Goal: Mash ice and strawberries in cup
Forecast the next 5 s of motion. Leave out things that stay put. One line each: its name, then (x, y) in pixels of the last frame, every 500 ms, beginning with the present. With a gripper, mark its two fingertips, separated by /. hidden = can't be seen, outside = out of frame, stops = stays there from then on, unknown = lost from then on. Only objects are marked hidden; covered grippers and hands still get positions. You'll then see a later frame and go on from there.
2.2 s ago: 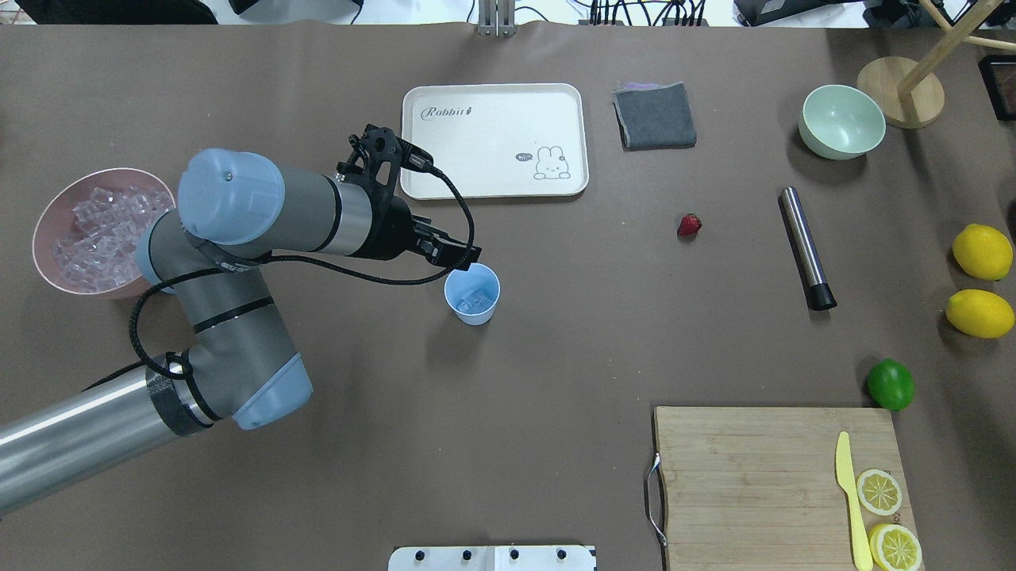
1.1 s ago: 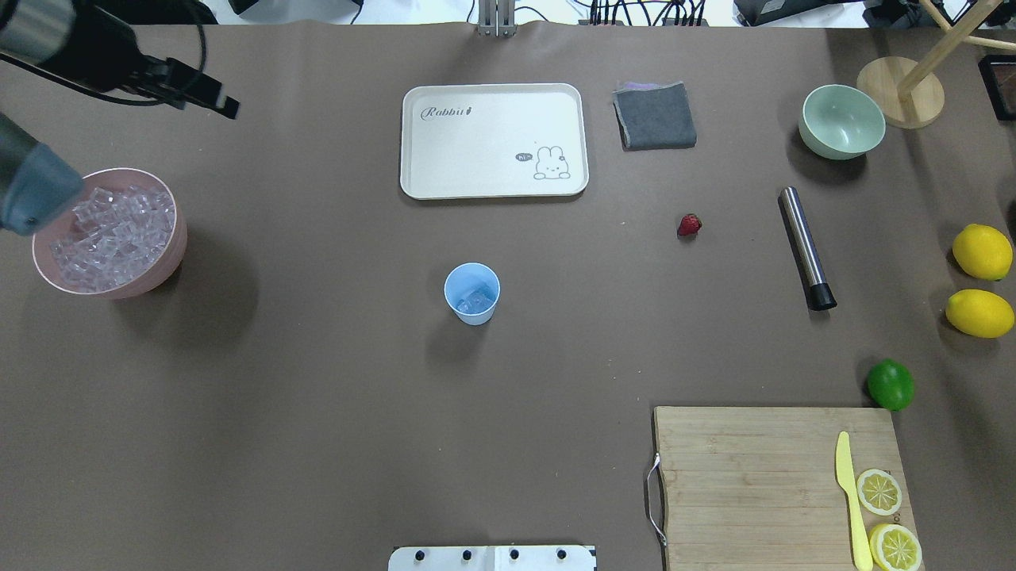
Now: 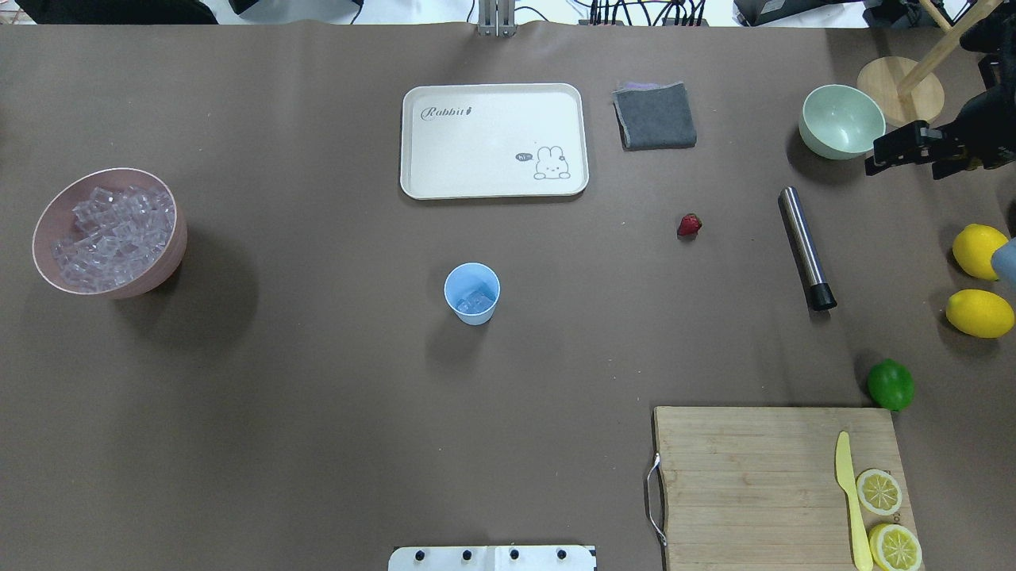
robot's right gripper: (867, 169)/(930, 172) (829, 187)/(891, 186) (763, 190)/(823, 192) (708, 198)/(767, 205) (685, 211)/(742, 219) (676, 217)/(732, 224) (674, 213)/(730, 220) (669, 222)/(721, 227) (670, 227)/(713, 231) stops

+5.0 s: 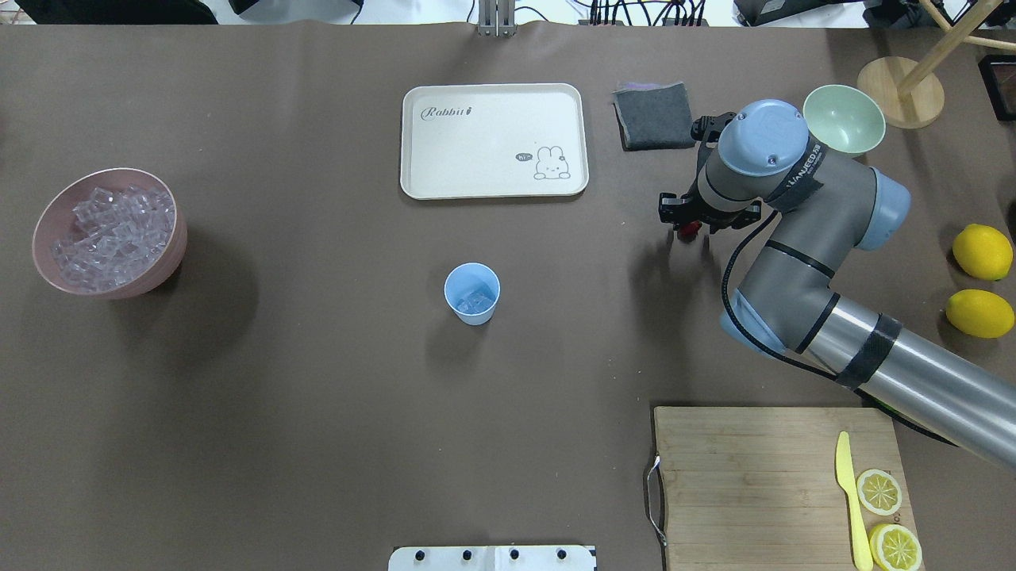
red strawberry: (689, 225) (689, 225) hidden hidden hidden hidden hidden hidden hidden (468, 293) (470, 295)
robot's right gripper: (675, 225)/(711, 228) (681, 227)/(700, 229) (680, 204)/(700, 206) (640, 169)/(661, 171) (566, 172)/(588, 174) (498, 221)/(520, 220) (470, 249)/(492, 245) (472, 264)/(493, 259) (465, 279)/(486, 274) (455, 282)/(485, 274) (449, 272)/(510, 258)

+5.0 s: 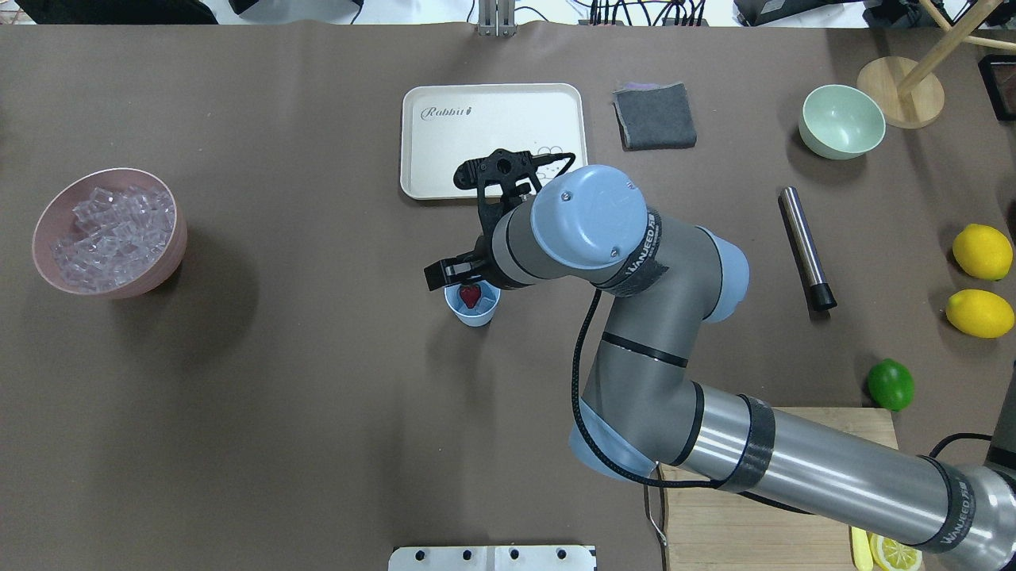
robot's right gripper: (446, 276)/(507, 260) (524, 218)/(584, 208) (637, 170)/(696, 162) (728, 153)/(786, 146) (777, 172)/(833, 166) (790, 191)/(846, 185) (781, 202)/(835, 197) (761, 217)/(812, 212) (767, 220)/(805, 216) (773, 219)/(811, 215) (776, 221)/(807, 218)

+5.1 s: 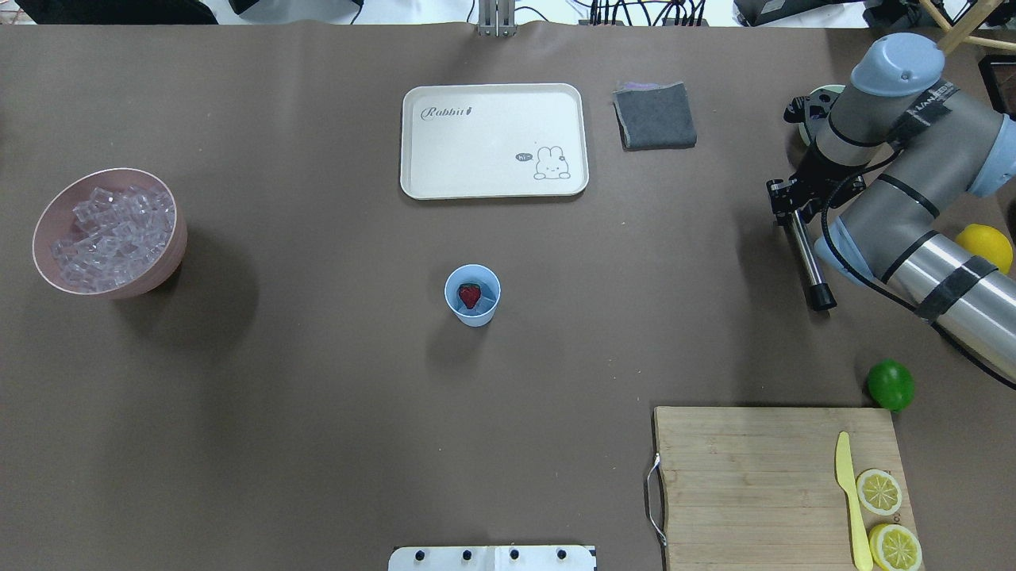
steel muddler with black tip: (805, 247) (798, 243) (793, 185) (767, 128) (706, 92) (618, 96) (535, 138) (500, 181) (488, 203) (486, 209) (481, 213)
robot's right gripper: (778, 222)/(802, 219) (777, 217)/(793, 216) (775, 155)/(792, 153) (744, 80)/(763, 79) (690, 41)/(710, 39) (604, 50)/(624, 49) (518, 101)/(538, 99) (483, 147)/(505, 144) (481, 177)/(503, 173) (480, 183)/(502, 178) (467, 182)/(489, 177)

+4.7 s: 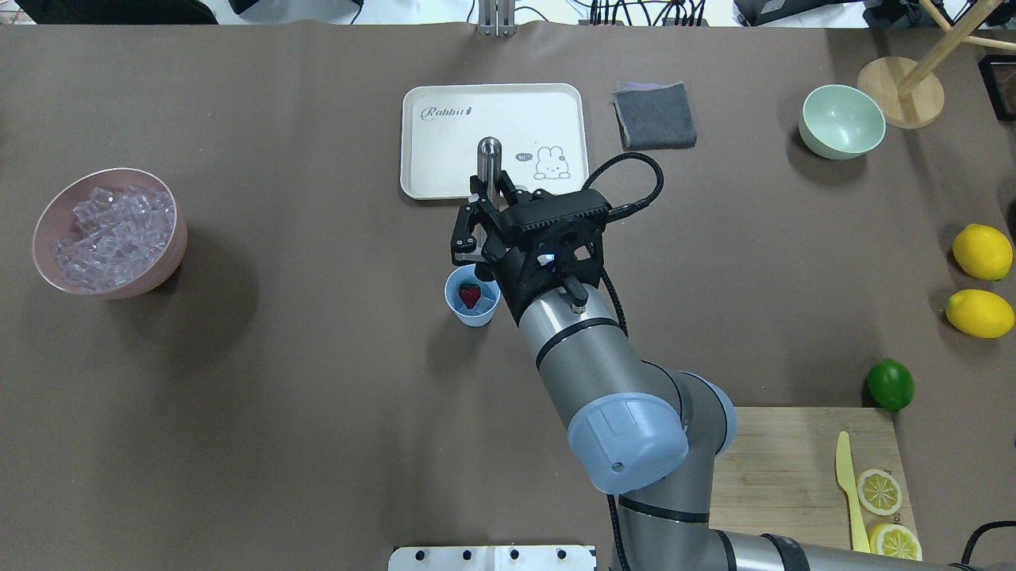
steel muddler with black tip: (486, 211) (478, 215) (470, 223) (468, 234) (466, 243) (463, 238) (461, 232) (461, 225) (464, 228) (465, 233) (463, 240)
robot's right gripper: (474, 180)/(497, 176) (464, 184)/(486, 180) (455, 192)/(476, 187) (453, 207)/(474, 202) (451, 218)/(472, 212) (448, 218)/(469, 213) (439, 208)/(461, 202) (440, 195)/(462, 189) (445, 200)/(466, 194) (449, 205)/(470, 199) (448, 215)/(468, 209)

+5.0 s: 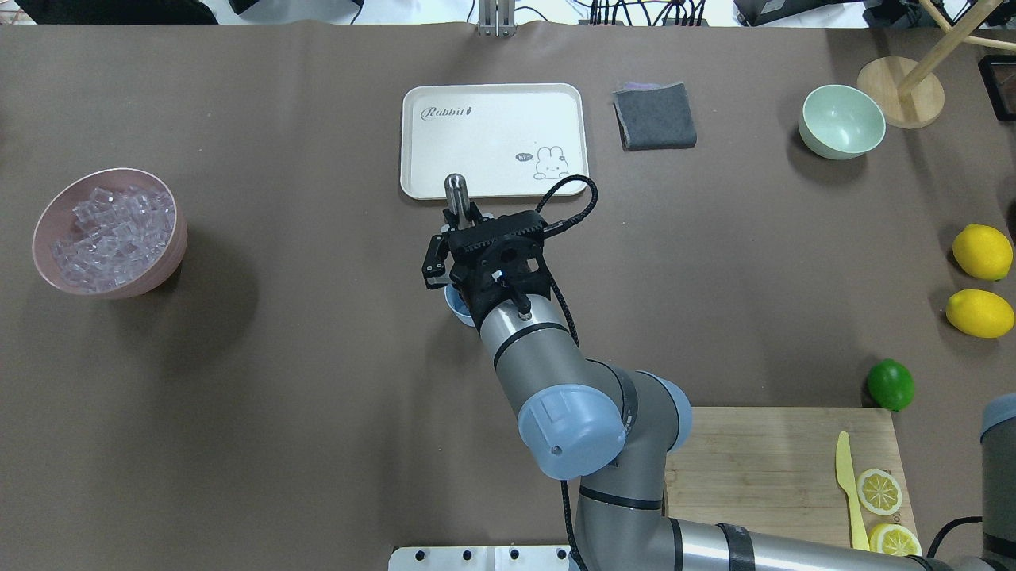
steel muddler with black tip: (463, 239) (463, 244) (465, 236) (488, 181) (570, 138) (672, 147) (750, 174) (801, 211) (825, 246) (814, 266) (811, 268)
robot's right gripper: (448, 213)/(468, 207) (445, 221)/(466, 215) (444, 211)/(465, 205) (470, 151)/(490, 144) (558, 99)/(576, 95) (662, 112)/(678, 110) (753, 140)/(767, 141) (792, 179)/(806, 181) (809, 213)/(823, 215) (796, 235)/(810, 236) (792, 237)/(806, 237)

